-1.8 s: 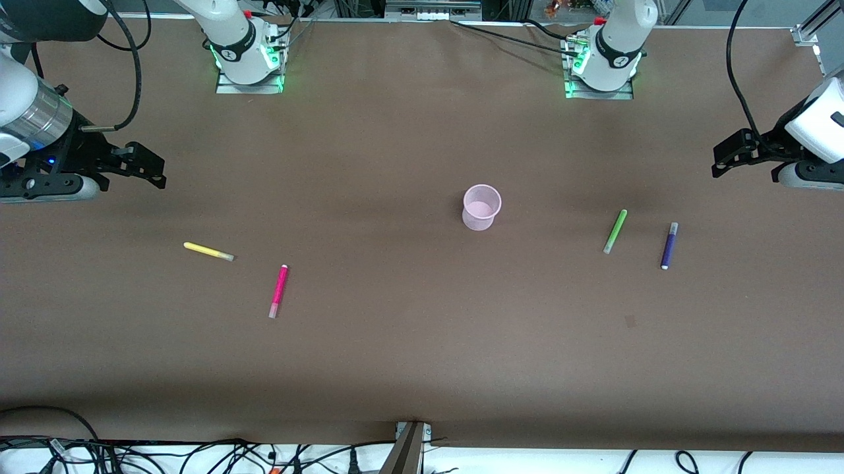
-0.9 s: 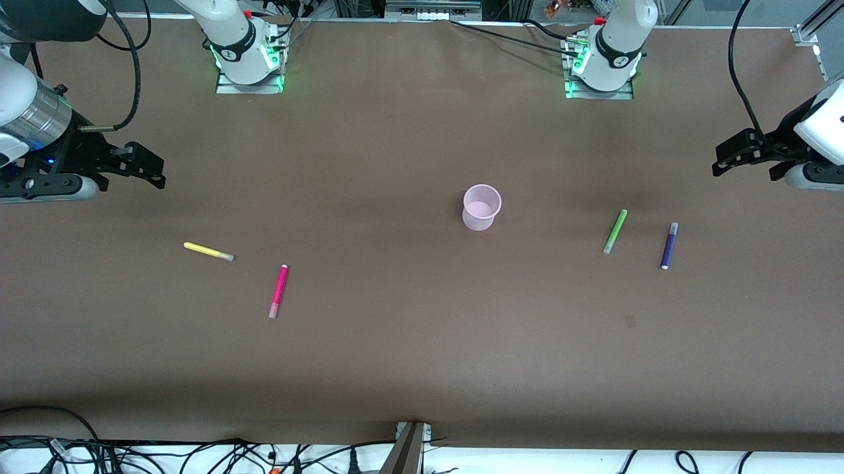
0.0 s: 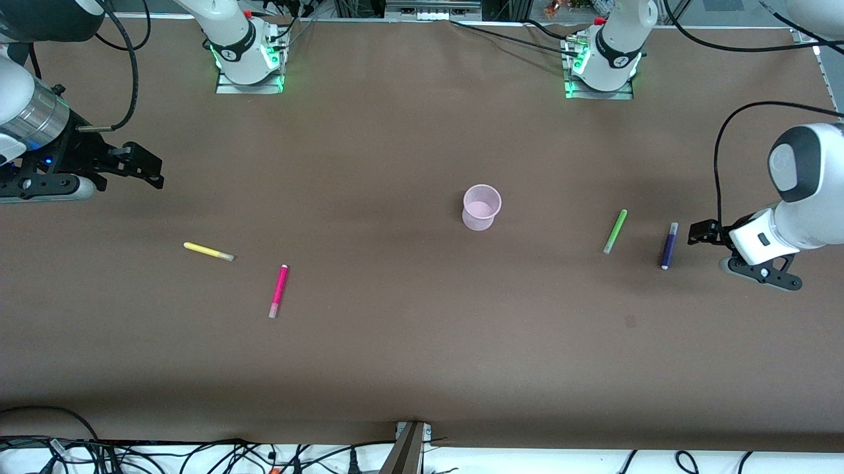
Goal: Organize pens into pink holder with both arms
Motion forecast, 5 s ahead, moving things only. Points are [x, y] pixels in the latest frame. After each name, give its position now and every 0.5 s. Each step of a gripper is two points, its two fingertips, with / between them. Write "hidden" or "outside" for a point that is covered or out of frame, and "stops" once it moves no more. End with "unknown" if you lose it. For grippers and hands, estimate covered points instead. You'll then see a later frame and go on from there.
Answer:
purple pen: [669, 246] [669, 246] [669, 246] [670, 246] [672, 243] [673, 234] hidden [542, 201] [488, 207] [468, 208] hidden
robot's left gripper: [690, 240]/[730, 253] [663, 250]/[697, 265] [653, 253]/[684, 269] [661, 260]/[673, 267] [662, 262]/[668, 266] [678, 258]/[684, 262] [603, 235]/[607, 241] [526, 206]/[528, 213] [473, 209]/[475, 216] [452, 206]/[453, 213] [456, 196]/[463, 221]
robot's right gripper: [108, 186]/[159, 185] [107, 186]/[158, 185] [107, 186]/[158, 185] [107, 186]/[158, 185] [107, 186]/[158, 185] [107, 186]/[158, 185] [127, 189]/[178, 186] [149, 205]/[196, 202] [156, 214]/[203, 211] [182, 223]/[227, 217] [213, 239]/[254, 236]

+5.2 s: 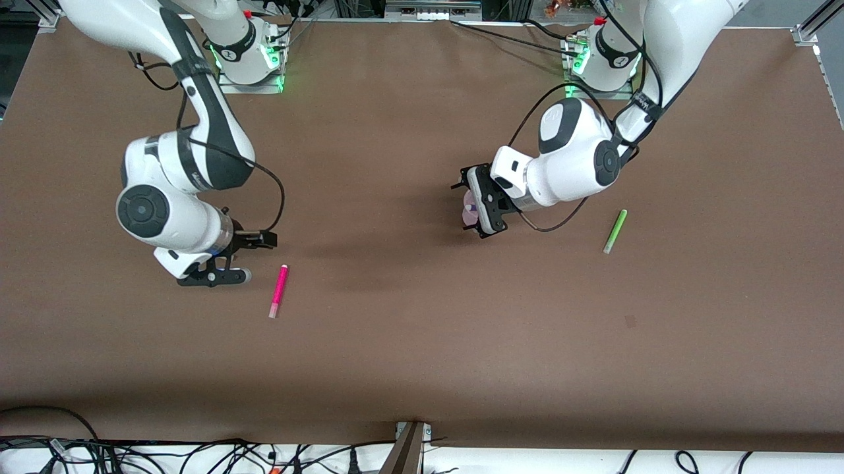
pink pen: [278, 291] [278, 291] [278, 291] [278, 291] [283, 289] [302, 280] [377, 246] [459, 208] [493, 190] [494, 192] [492, 197]
robot's left gripper: [455, 188]/[465, 225] [493, 177]/[508, 216] [550, 187]/[579, 221] [608, 192]/[649, 223] [680, 173]/[734, 195] [713, 153]/[770, 163] [713, 161]/[768, 168] [713, 168]/[768, 176] stops
robot's right gripper: [229, 246]/[268, 245] [253, 262]/[286, 262] [267, 268]/[293, 269] [272, 271]/[289, 272] [279, 271]/[285, 272] [304, 257]/[310, 259] [384, 226]/[389, 230] [479, 190]/[482, 196] [515, 175]/[517, 182] [511, 184]/[512, 191] [513, 191]/[513, 198]

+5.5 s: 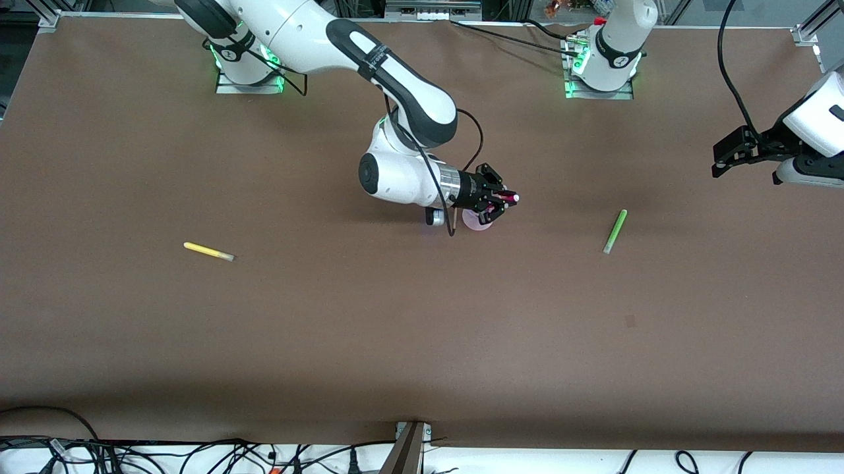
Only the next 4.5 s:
robot's right gripper: [512, 196]/[513, 203] [509, 199]/[510, 206] [509, 190]/[512, 217] [496, 185]/[508, 219] [413, 205]/[438, 233] [322, 218]/[354, 236] [244, 207]/[287, 210] [168, 204]/[214, 199] [132, 175]/[183, 171] [133, 173]/[183, 168]

